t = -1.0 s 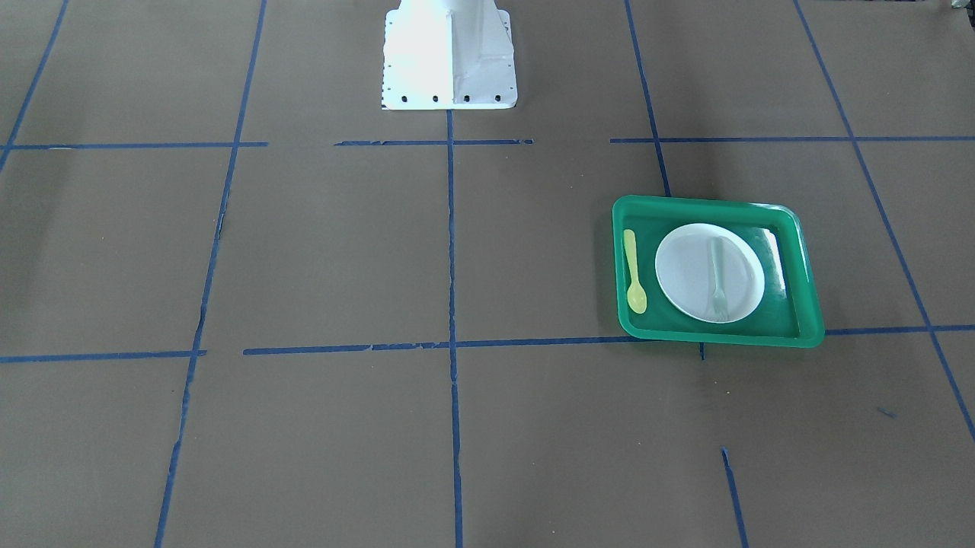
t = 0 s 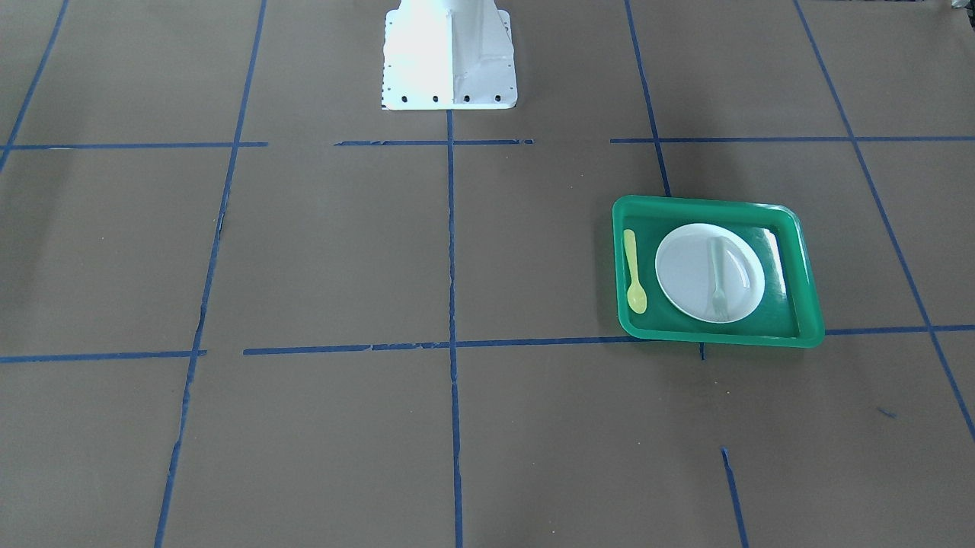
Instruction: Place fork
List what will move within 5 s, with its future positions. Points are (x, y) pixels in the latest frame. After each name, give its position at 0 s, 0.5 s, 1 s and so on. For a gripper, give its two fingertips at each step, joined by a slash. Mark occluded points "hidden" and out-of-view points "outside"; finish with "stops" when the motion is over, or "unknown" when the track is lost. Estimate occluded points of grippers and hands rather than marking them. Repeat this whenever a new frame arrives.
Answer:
pale green plastic fork: (719, 277) (719, 277) (719, 277) (719, 277) (719, 277) (719, 277) (719, 277) (732, 273) (748, 270) (761, 273) (773, 277)
robot's left gripper: outside (910, 223)/(855, 217) (803, 256)/(750, 253) (755, 271)/(704, 270) (739, 279)/(697, 278) (732, 281)/(699, 280) (722, 281)/(707, 281) (716, 274)/(708, 273) (752, 276)/(744, 276) (793, 281)/(784, 281) (794, 279)/(784, 278)

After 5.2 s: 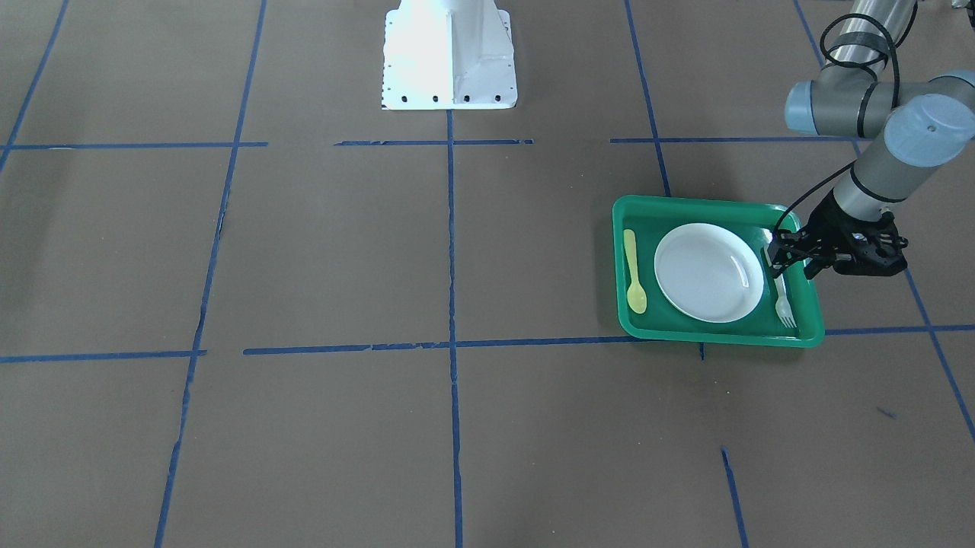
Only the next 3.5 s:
robot's left gripper: (799, 277)/(775, 276) (838, 257)/(787, 250) (950, 235)/(889, 224) outside outside stops

